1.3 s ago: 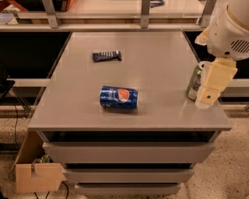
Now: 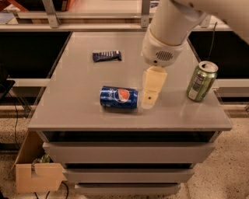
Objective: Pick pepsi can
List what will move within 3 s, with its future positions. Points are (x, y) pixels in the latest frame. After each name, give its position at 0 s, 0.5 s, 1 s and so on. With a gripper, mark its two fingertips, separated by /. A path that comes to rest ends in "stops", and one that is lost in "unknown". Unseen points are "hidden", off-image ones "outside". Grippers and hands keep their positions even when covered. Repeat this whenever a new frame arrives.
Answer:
blue Pepsi can: (119, 98) (119, 98) (119, 98) (119, 97) (119, 97) (119, 94) (120, 90)
robot gripper: (146, 107)/(144, 54) (129, 113)/(128, 64) (116, 119)/(118, 74) (116, 115)/(118, 81) (117, 111)/(118, 89) (117, 108)/(119, 88) (119, 104)/(120, 84)

